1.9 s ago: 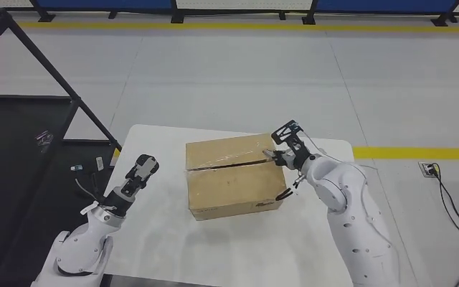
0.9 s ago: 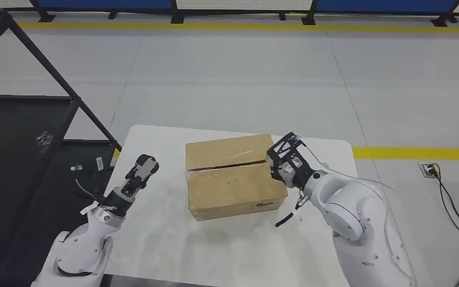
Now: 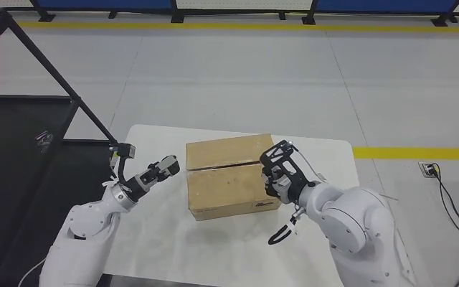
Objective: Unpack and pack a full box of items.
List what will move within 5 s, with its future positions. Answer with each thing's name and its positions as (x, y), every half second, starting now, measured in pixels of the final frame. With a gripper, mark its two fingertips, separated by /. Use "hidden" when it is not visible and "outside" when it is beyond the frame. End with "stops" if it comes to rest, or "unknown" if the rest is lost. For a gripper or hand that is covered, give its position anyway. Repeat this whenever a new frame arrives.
robot's left gripper: (176, 162)/(173, 157) (185, 170)/(175, 160) (196, 172)/(192, 159) (195, 167)/(190, 152) (196, 169)/(190, 155) (194, 167)/(184, 152) (192, 168)/(180, 153) (195, 166)/(186, 150) (198, 167)/(192, 151) stops
robot's right gripper: (261, 175)/(261, 175) (260, 174)/(260, 174) (260, 176)/(260, 176) (263, 178)/(264, 178) (264, 175)/(264, 175) (270, 172)/(270, 172) (269, 176)/(269, 176) (272, 184)/(272, 184) (273, 179)/(274, 179) (275, 168)/(275, 168) (276, 159)/(276, 159)

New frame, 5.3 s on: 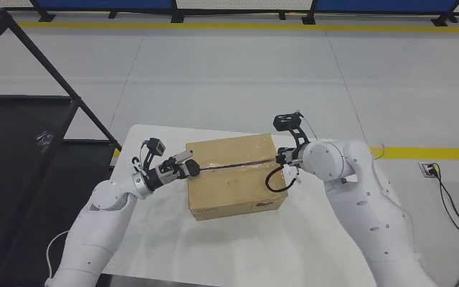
robot's left gripper: (198, 167)/(190, 150) (197, 167)/(188, 151) (196, 167)/(187, 151) (197, 167)/(188, 151) (198, 168)/(188, 152) (198, 168)/(189, 152) (196, 169)/(186, 153) (189, 167)/(177, 152) (176, 165)/(159, 150) (173, 166)/(153, 151) (171, 167)/(151, 152)
robot's right gripper: (276, 157)/(277, 157) (273, 156)/(283, 154) (274, 150)/(285, 149) (272, 145)/(289, 143) (256, 146)/(260, 145) (262, 156)/(262, 156) (259, 157)/(260, 157) (246, 159)/(246, 159) (226, 163)/(227, 163) (208, 170)/(208, 170) (192, 174)/(192, 174)

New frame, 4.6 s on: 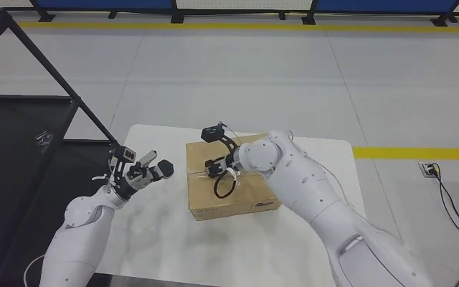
robot's left gripper: (172, 166)/(153, 151) (171, 167)/(152, 152) (173, 166)/(154, 151) (172, 164)/(153, 148) (175, 165)/(157, 150) (178, 166)/(161, 152) stops
robot's right gripper: (205, 171)/(205, 170) (190, 176)/(190, 176) (199, 169)/(199, 169) (223, 159)/(223, 159) (228, 149)/(228, 149) (221, 143)/(221, 143) (226, 155)/(226, 155) (223, 163)/(224, 163) (234, 158)/(234, 159) (249, 151)/(250, 151) (265, 146)/(265, 146)

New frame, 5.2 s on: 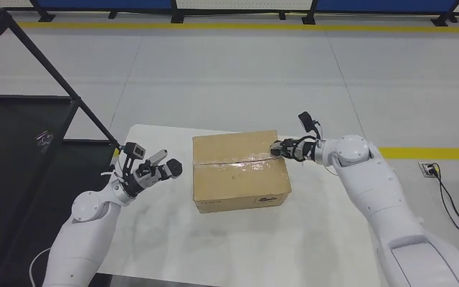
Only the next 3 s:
brown cardboard box: (240, 171) (240, 171) (240, 171) (240, 171) (239, 172) (233, 173) (231, 174)
robot's left gripper: (181, 166)/(163, 151) (183, 165)/(166, 150) (185, 165)/(169, 149) (184, 164)/(169, 148) (184, 163)/(168, 147) (183, 163)/(167, 147) (172, 158)/(153, 143)
robot's right gripper: (270, 146)/(270, 146) (281, 151)/(281, 152) (286, 152)/(286, 152) (282, 152)/(282, 152) (281, 152)/(281, 152) (274, 162)/(274, 162) (295, 145)/(295, 146)

